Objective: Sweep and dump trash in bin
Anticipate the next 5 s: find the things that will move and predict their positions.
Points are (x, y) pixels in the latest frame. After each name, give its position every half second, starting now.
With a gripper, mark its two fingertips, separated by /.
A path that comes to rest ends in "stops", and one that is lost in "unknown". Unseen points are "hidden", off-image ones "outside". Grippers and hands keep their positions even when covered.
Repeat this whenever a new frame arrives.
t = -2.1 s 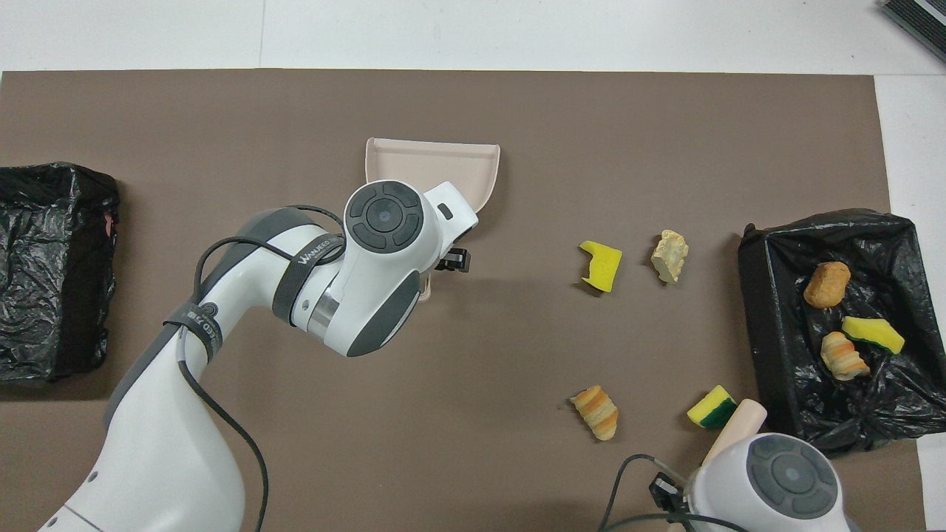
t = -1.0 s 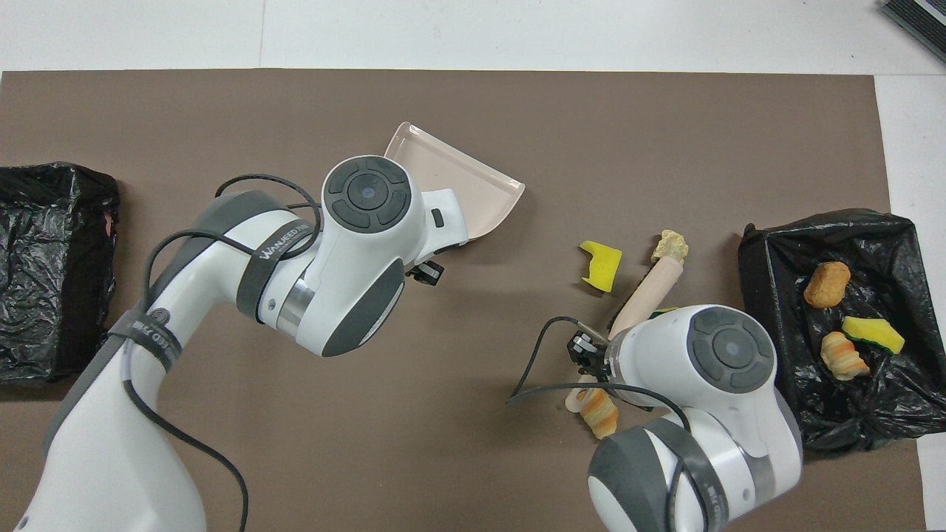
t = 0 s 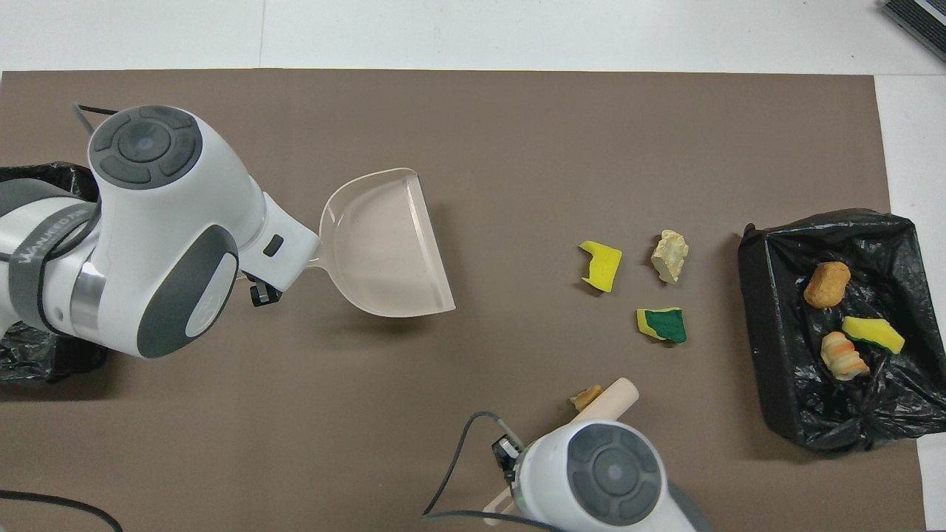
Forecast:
beige dustpan: (372, 248) (388, 258) (397, 277) (396, 288) (395, 288) (398, 288) (399, 290) (406, 298) (421, 305) stops
beige hand brush: (565, 446) (521, 465) (530, 423) (526, 322) (555, 315) (613, 266) (663, 245) (699, 245) (660, 263) (566, 284) (507, 315)
yellow sponge piece: (600, 265) (600, 265) (600, 265) (599, 253) (600, 244) (600, 244) (600, 244) (600, 244) (591, 246) (524, 259) (455, 282)
croissant piece: (670, 256) (670, 256) (670, 256) (670, 256) (670, 256) hidden (670, 256) (667, 257) (639, 270) (571, 301) hidden
croissant piece: (594, 412) (597, 412) (611, 385) (602, 306) hidden (599, 303) (599, 303) (599, 303) (596, 308) (576, 340) hidden
robot's left gripper: (274, 277)/(270, 256) (307, 290)/(304, 270) (310, 305)/(309, 286) (309, 305)/(308, 286) (310, 305)/(309, 286) (311, 305)/(309, 286) (311, 305)/(309, 286) (321, 313)/(320, 294) (335, 321)/(334, 301) (338, 326)/(336, 307) (343, 329)/(341, 311)
robot's right gripper: (523, 494)/(512, 478) (478, 487)/(469, 472) (503, 419)/(493, 407) (494, 353)/(483, 342) (538, 364)/(523, 355) (616, 323)/(599, 322) (682, 297)/(665, 302) (732, 294)/(715, 298) (680, 308)/(665, 312) (587, 332)/(572, 336) (525, 368)/(509, 372)

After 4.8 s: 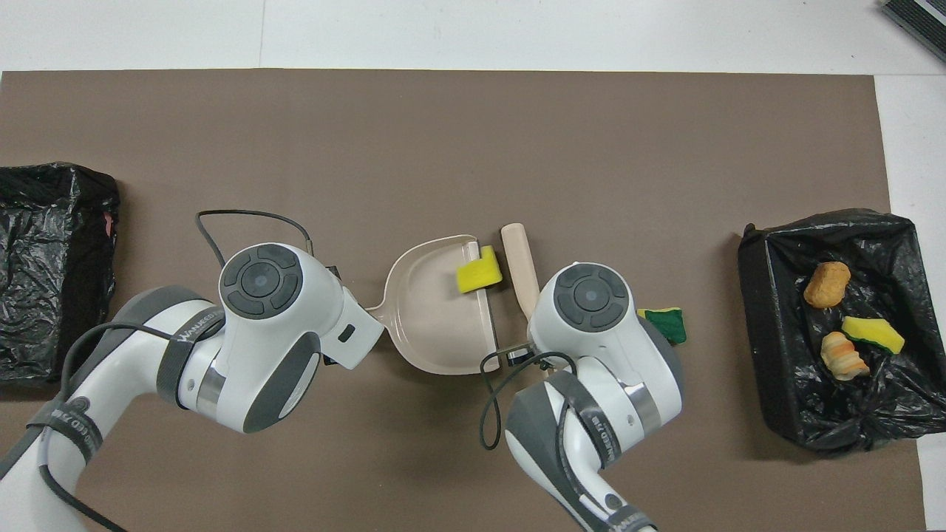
beige dustpan: (427, 307) (427, 307) (427, 307) (427, 307) (427, 307) (427, 307) (427, 307) (427, 307) (427, 307) (429, 307) (439, 336)
beige hand brush: (529, 301) (473, 336) (549, 342) (635, 369) (718, 370) (704, 358) (621, 348) (548, 357) (494, 371) (551, 372) (605, 412)
yellow sponge piece: (479, 270) (418, 301) (417, 301) (417, 301) (417, 301) (417, 301) (417, 301) (416, 299) (415, 296) (417, 296) (428, 318)
green and yellow sponge piece: (661, 324) (661, 324) (661, 324) (661, 324) (661, 324) (657, 324) (583, 308) (511, 313) (457, 325) (470, 334) (476, 361)
croissant piece: hidden (553, 306) (553, 306) (553, 306) (553, 306) (553, 306) (531, 304) (479, 319) (429, 338) (431, 336) (439, 360)
croissant piece: hidden (575, 350) (575, 350) (575, 350) (575, 350) (575, 350) (567, 352) (554, 359) (542, 366) stops
robot's right gripper: (549, 352)/(534, 356) (491, 393)/(476, 397) (559, 398)/(541, 400) (645, 428)/(628, 428) (736, 425)/(719, 426) (721, 414)/(705, 414) (627, 398)/(611, 399) (553, 407)/(537, 408) (507, 424)/(491, 427) (561, 429)/(544, 431) (614, 472)/(596, 472)

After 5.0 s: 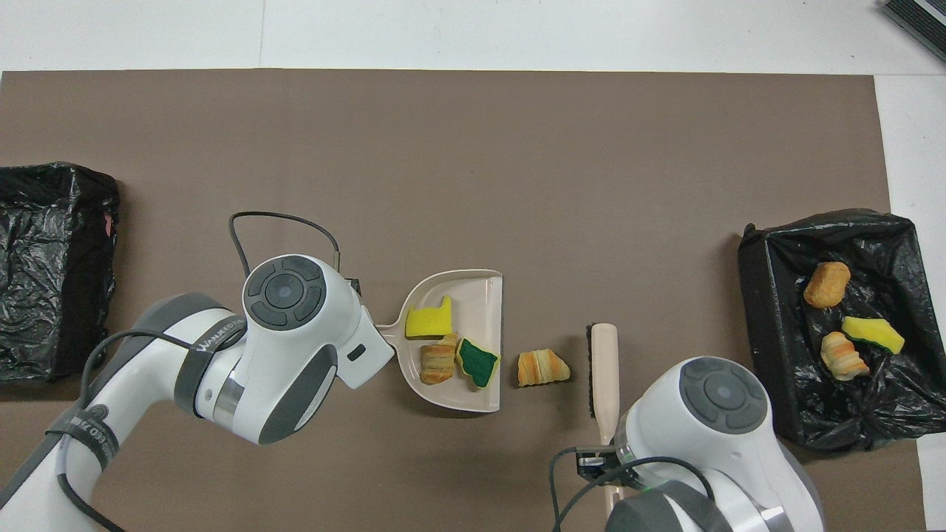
beige hand brush: (608, 414) (583, 394) (544, 381) (540, 379) (531, 377) (505, 380) (470, 391) (453, 384) (542, 362) (613, 361) (609, 365)
green and yellow sponge piece: (476, 362) (476, 364) (471, 364) (468, 358) (466, 351) (463, 346) (463, 346) (465, 347) (463, 351) (467, 359) (469, 362)
croissant piece: (439, 361) (438, 361) (435, 361) (432, 356) (428, 350) (426, 347) (426, 347) (424, 347) (424, 351) (428, 357) (430, 359)
croissant piece: (542, 366) (531, 366) (513, 364) (506, 359) (497, 353) (489, 348) (486, 352) (544, 342) (556, 348) stops
robot's right gripper: (616, 475)/(598, 474) (603, 458)/(587, 457) (552, 434)/(537, 435) (531, 434)/(515, 436) (561, 431)/(545, 434) (518, 434)/(502, 438) (487, 451)/(470, 456) (468, 443)/(450, 447) (551, 421)/(534, 424) (638, 420)/(622, 421) (627, 419)/(612, 421)

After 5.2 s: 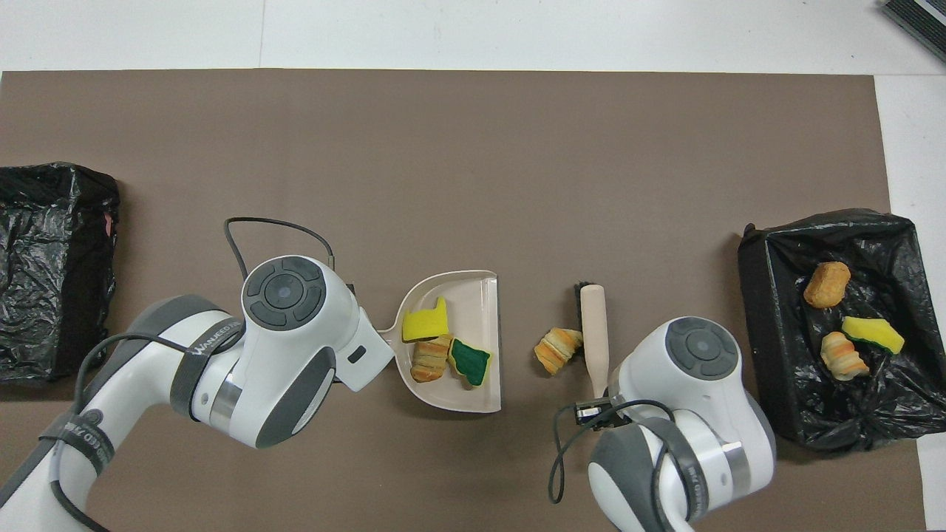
beige dustpan: (435, 338) (433, 340) (431, 340) (429, 336) (420, 328) (421, 333) (423, 349) (423, 352) (423, 352) (422, 352) (412, 348)
beige hand brush: (599, 365) (518, 387) (477, 401) (443, 417) (429, 409) (517, 402) (578, 409) (570, 406) (504, 411) (464, 420) (434, 432)
yellow sponge piece: (424, 321) (424, 321) (423, 320) (420, 316) (410, 311) (412, 314) (412, 324) (412, 327) (412, 327) (411, 327) (403, 324)
green and yellow sponge piece: (469, 362) (465, 363) (460, 362) (461, 358) (455, 352) (454, 358) (449, 375) (448, 378) (446, 378) (431, 385) (417, 388)
croissant piece: (430, 359) (428, 359) (424, 357) (421, 354) (414, 347) (415, 349) (412, 362) (411, 364) (411, 364) (409, 362) (401, 359)
croissant piece: (557, 350) (503, 370) (478, 374) (475, 377) (526, 368) (528, 368) (528, 368) (527, 368) (495, 364) hidden (458, 364)
robot's left gripper: (349, 348)/(350, 329) (346, 348)/(347, 329) (346, 348)/(347, 329) (344, 347)/(345, 328) (335, 342)/(334, 324) (335, 343)/(336, 324) (332, 346)/(335, 327) (332, 345)/(336, 326) (331, 345)/(335, 326) (331, 345)/(334, 326) (320, 344)/(324, 326)
robot's right gripper: (608, 421)/(593, 422) (518, 442)/(503, 442) (482, 456)/(466, 458) (451, 475)/(434, 478) (432, 465)/(415, 468) (530, 470)/(513, 472) (585, 475)/(569, 475) (571, 463)/(555, 462) (502, 466)/(487, 464) (454, 470)/(438, 469) (430, 490)/(414, 491)

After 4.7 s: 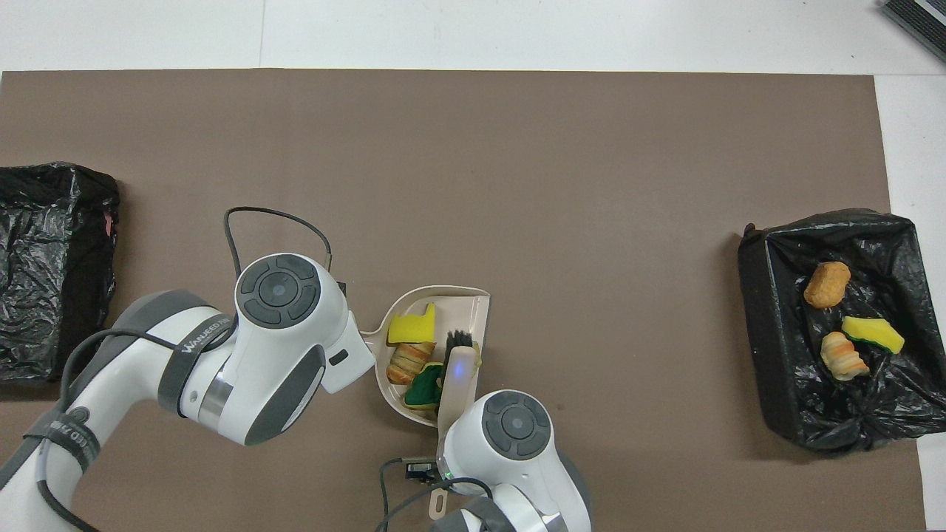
beige dustpan: (421, 352) (408, 346) (404, 336) (392, 323) (368, 292) (275, 265) (126, 248) (19, 258) (0, 281) hidden hidden
beige hand brush: (451, 423) (426, 436) (420, 425) (439, 409) (505, 427) (517, 441) (497, 455) hidden hidden hidden hidden
yellow sponge piece: (411, 327) (399, 322) (396, 314) (385, 302) (353, 275) (258, 253) (108, 238) (3, 236) hidden hidden hidden
green and yellow sponge piece: (426, 387) (413, 389) (414, 380) (412, 363) (390, 331) (304, 304) (164, 283) (64, 279) hidden hidden hidden
croissant piece: (408, 362) (398, 358) (396, 350) (391, 338) (364, 310) (275, 285) (129, 270) (25, 272) hidden hidden hidden
croissant piece: hidden (458, 364) (457, 351) (446, 335) (419, 293) (328, 256) (175, 230) (67, 226) hidden hidden (43, 254)
robot's left gripper: (330, 345)/(334, 326) (319, 346)/(321, 327) (317, 345)/(318, 327) (307, 341)/(307, 322) (277, 324)/(274, 306) (176, 318)/(172, 298) (17, 320)/(9, 300) outside outside outside outside
robot's right gripper: (447, 478)/(431, 478) (428, 492)/(411, 493) (423, 483)/(406, 485) (438, 469)/(420, 471) (518, 492)/(500, 494) (534, 505)/(516, 508) (514, 526)/(496, 530) (501, 520)/(484, 524) (475, 516)/(458, 517) (474, 511)/(457, 512) (467, 513)/(450, 514)

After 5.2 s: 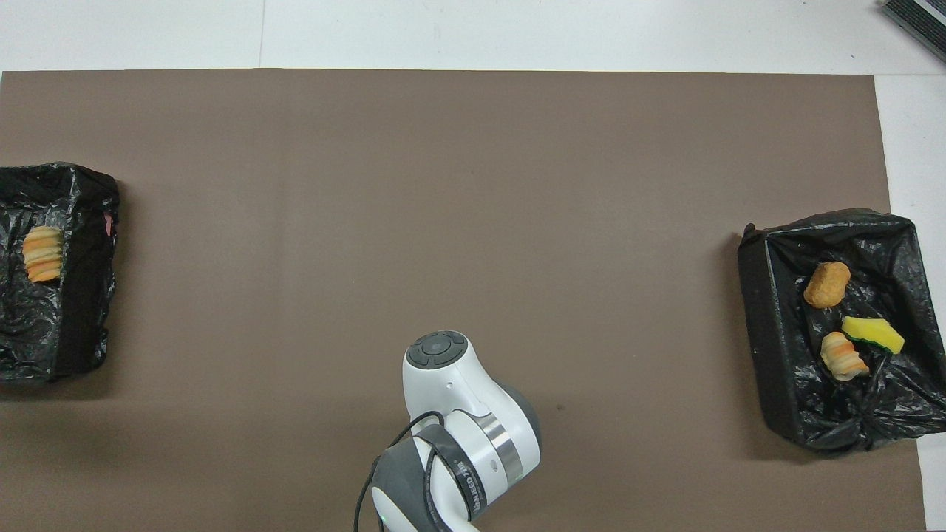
beige dustpan: hidden hidden hidden (15, 186) (108, 157) (290, 153) (422, 181) (465, 224) (466, 247) stops
robot's left gripper: outside outside outside outside outside (254, 244)/(231, 234) (419, 266)/(398, 262) (459, 296)/(440, 294) (464, 320)/(446, 318) (470, 320)/(451, 320) (469, 314)/(430, 311)
robot's right gripper: (466, 513)/(449, 514) (464, 508)/(448, 508) (472, 505)/(440, 505) (499, 477)/(449, 473) (624, 379)/(561, 364) (724, 314)/(660, 293) (806, 280)/(737, 249) (851, 274)/(776, 244) (863, 255)/(785, 231) (869, 248)/(789, 230) (870, 247)/(790, 229)

